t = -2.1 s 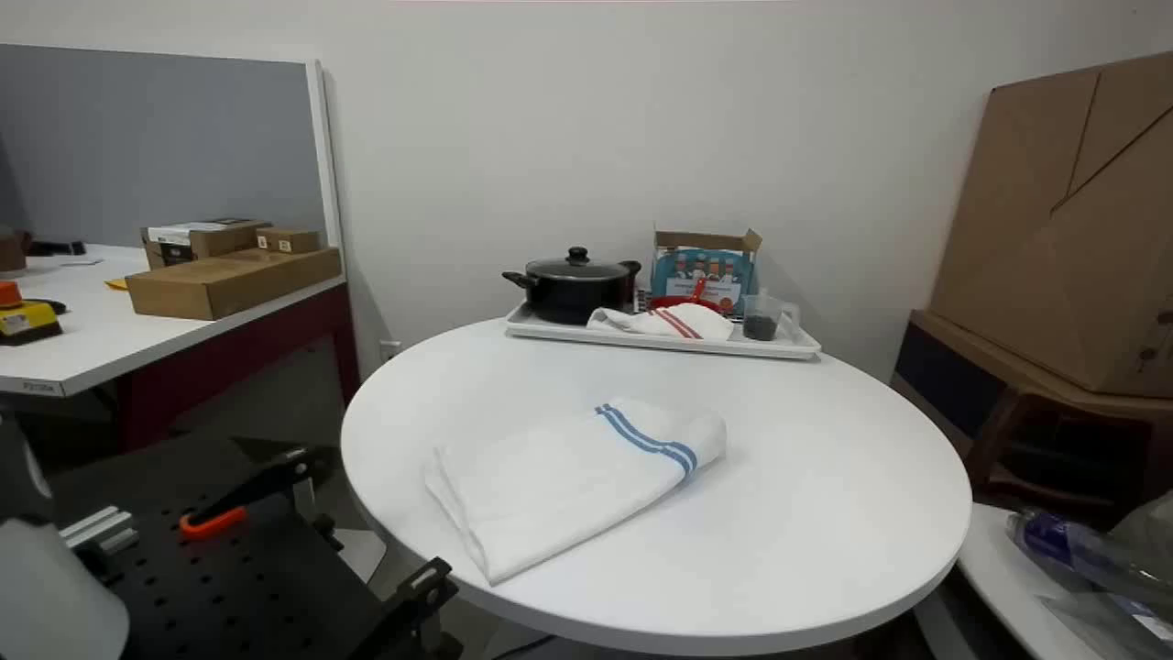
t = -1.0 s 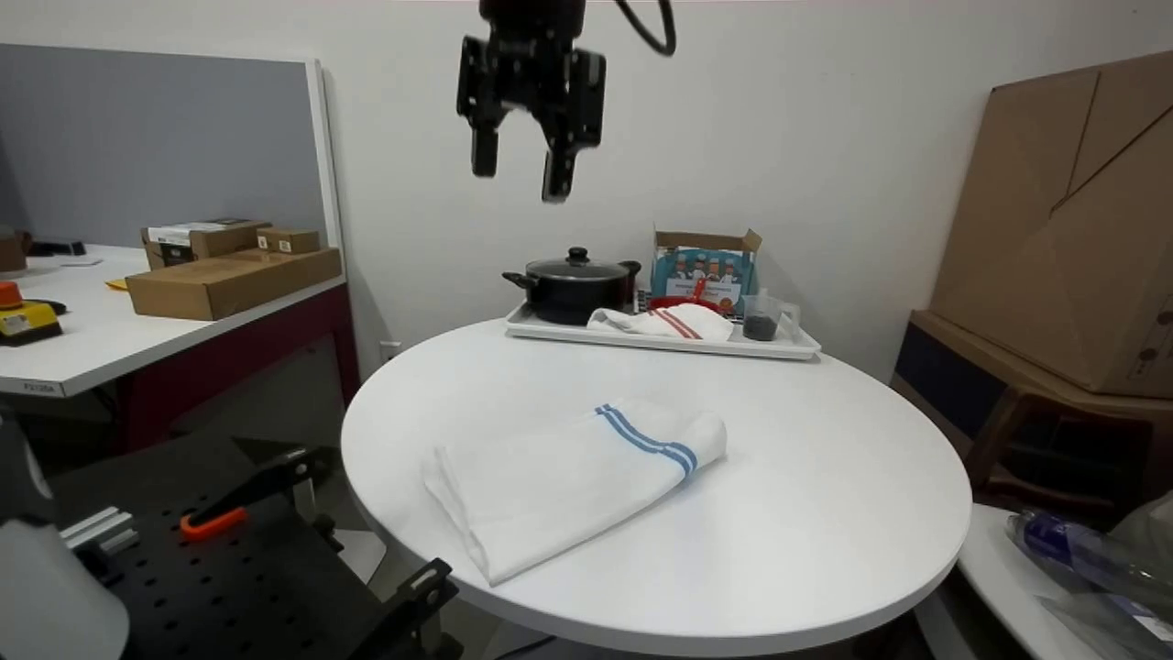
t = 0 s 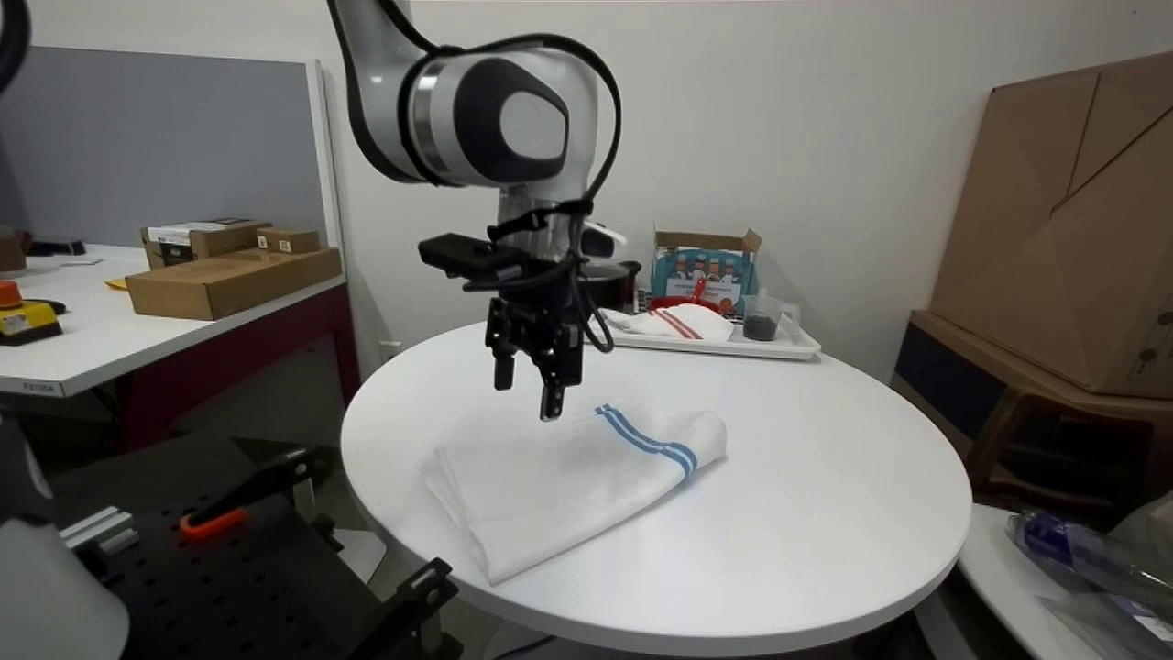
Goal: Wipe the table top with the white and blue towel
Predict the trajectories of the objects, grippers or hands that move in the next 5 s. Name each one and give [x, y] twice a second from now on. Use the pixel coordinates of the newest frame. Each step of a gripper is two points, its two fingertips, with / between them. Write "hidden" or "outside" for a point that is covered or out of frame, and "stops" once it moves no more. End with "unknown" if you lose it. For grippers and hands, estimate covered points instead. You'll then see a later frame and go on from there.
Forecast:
white towel with blue stripes: [568, 482] [568, 482] [568, 482] [570, 481] [572, 478] [553, 478] [462, 475] [445, 468] [469, 454] [487, 439] [471, 421]
gripper: [550, 416]/[507, 389] [578, 463]/[539, 431] [586, 477]/[552, 442] [588, 484]/[569, 461] [580, 469]/[579, 467] [563, 467]/[561, 465] [477, 460]/[474, 458] [438, 454]/[436, 452] [489, 444]/[487, 443] [502, 433]/[500, 431] [502, 405]/[500, 403]

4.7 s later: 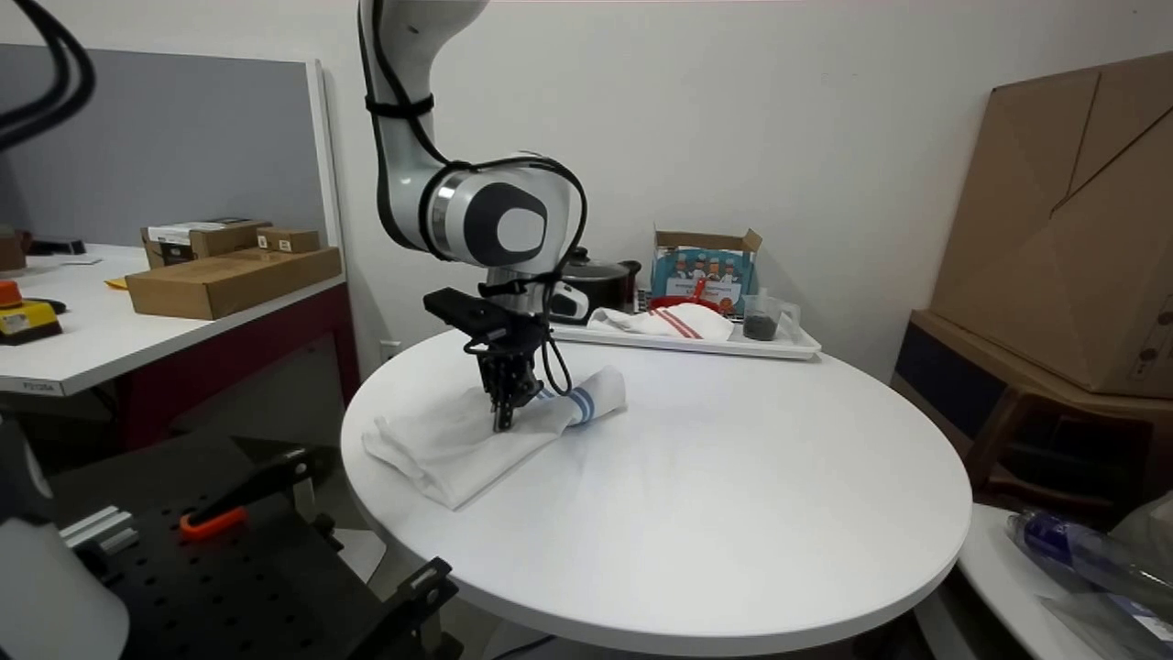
white towel with blue stripes: [489, 434] [462, 415] [434, 395] [395, 386] [365, 400] [404, 403] [494, 414] [588, 425] [671, 451] [750, 493] [801, 525]
gripper: [502, 427]/[500, 425] [496, 393]/[495, 392] [455, 378]/[453, 377] [405, 382]/[403, 381] [363, 392]/[361, 390] [428, 394]/[426, 393] [525, 401]/[523, 400] [614, 418]/[612, 416] [692, 446]/[690, 444] [770, 492]/[768, 489] [828, 535]/[826, 531]

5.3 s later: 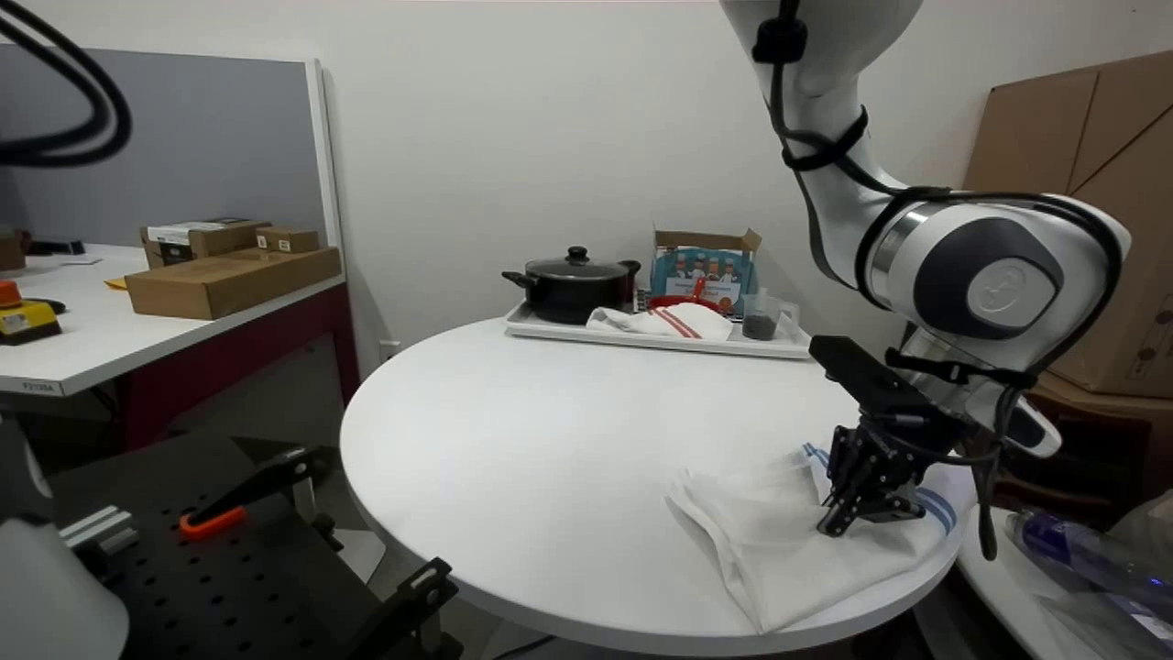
white towel with blue stripes: [814, 535] [733, 517] [606, 491] [494, 476] [423, 466] [371, 458] [416, 456] [519, 461] [621, 475] [708, 509] [762, 531]
gripper: [825, 534]/[823, 530] [735, 502]/[733, 500] [624, 475]/[621, 473] [507, 462]/[503, 460] [344, 460]/[341, 459] [341, 450]/[338, 448] [438, 442]/[435, 440] [544, 442]/[542, 440] [648, 461]/[646, 459] [734, 495]/[732, 492] [792, 522]/[790, 519]

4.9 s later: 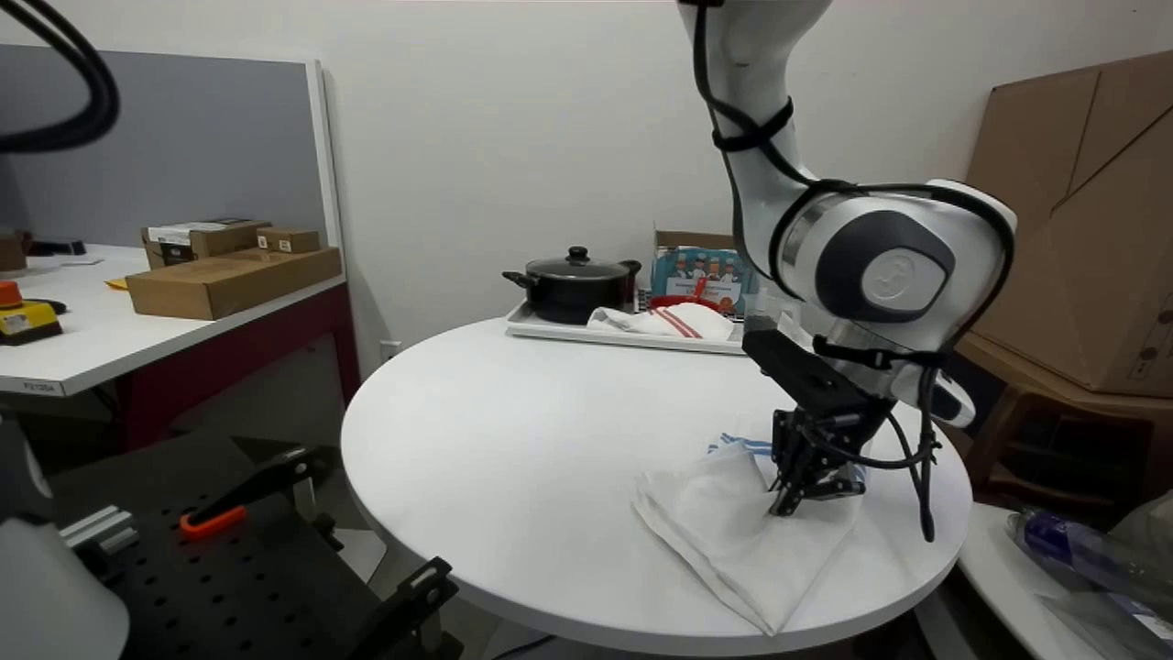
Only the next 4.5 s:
white towel with blue stripes: [751, 526] [793, 543] [746, 515] [617, 474] [584, 468] [557, 464] [576, 461] stops
gripper: [777, 515]/[775, 511] [818, 535]/[815, 532] [768, 507]/[766, 503] [639, 458]/[637, 456] [534, 446]/[531, 444] [536, 444]/[534, 442] [610, 448]/[607, 446] [610, 458]/[588, 435] [664, 418]/[619, 382] [686, 367]/[632, 338]

